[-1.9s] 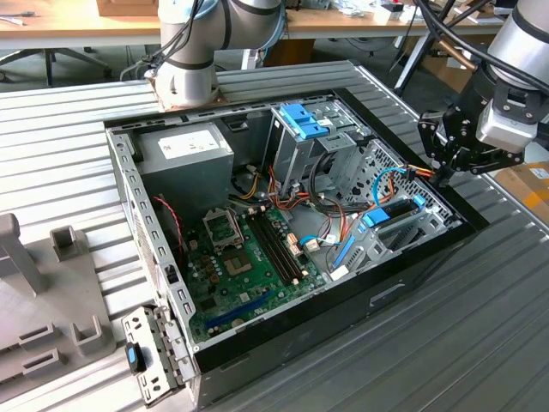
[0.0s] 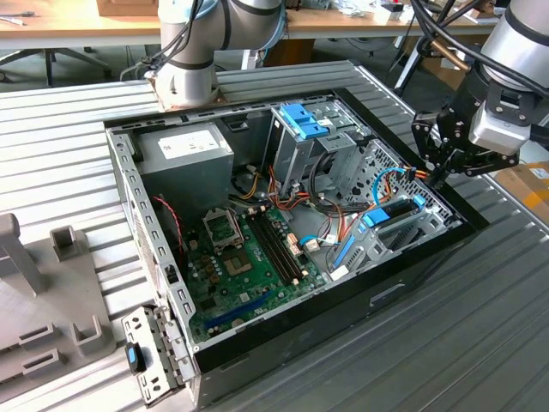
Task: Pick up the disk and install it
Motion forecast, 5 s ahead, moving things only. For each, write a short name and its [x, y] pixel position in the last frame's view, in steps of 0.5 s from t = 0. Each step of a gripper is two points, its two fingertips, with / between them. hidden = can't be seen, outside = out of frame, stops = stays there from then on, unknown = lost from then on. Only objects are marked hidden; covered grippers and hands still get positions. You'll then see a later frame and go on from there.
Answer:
gripper: [433, 178]/[437, 180] [432, 178]/[437, 180] [432, 179]/[436, 181] [431, 179]/[435, 181] [430, 179]/[435, 181] [430, 179]/[435, 181] [429, 180]/[434, 181] [428, 180]/[433, 182] [428, 180]/[433, 182] [427, 180]/[432, 182] [422, 184]/[427, 185]

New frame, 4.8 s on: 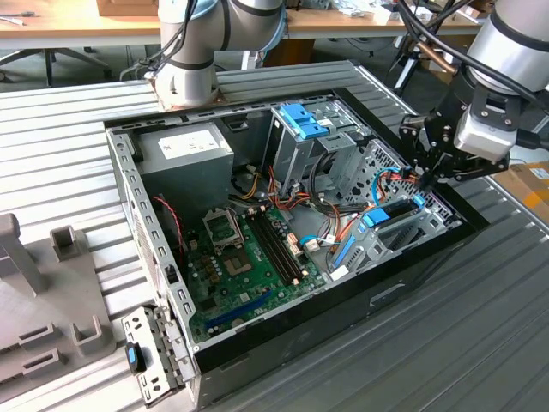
black SATA power connector with coloured wires: [421, 183] [421, 184] [420, 186] [416, 188] [414, 190] [414, 190] [413, 191] [412, 192] [410, 192] stops
gripper: [422, 183]/[427, 185] [423, 185]/[427, 187] [423, 186]/[428, 188] [419, 188]/[424, 190] [416, 190]/[420, 192] [417, 192]/[421, 194] [418, 194]/[422, 197] [416, 193]/[420, 196] [414, 194]/[417, 197] [413, 195]/[417, 198] [409, 191]/[413, 195]

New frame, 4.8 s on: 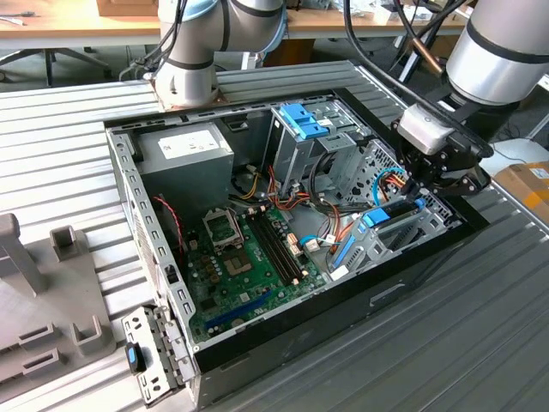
black SATA power connector with coloured wires: [407, 191] [407, 191] [406, 191] [406, 191] [405, 192] [404, 192] [404, 192] [404, 192] [403, 193] [401, 195] [398, 198]
gripper: [412, 194]/[415, 197] [410, 192]/[413, 195] [410, 193]/[413, 196] [408, 191]/[412, 195] [407, 193]/[410, 197] [407, 193]/[410, 196] [407, 193]/[410, 196] [407, 193]/[410, 196] [406, 194]/[410, 197] [403, 197]/[406, 200] [399, 199]/[402, 203]

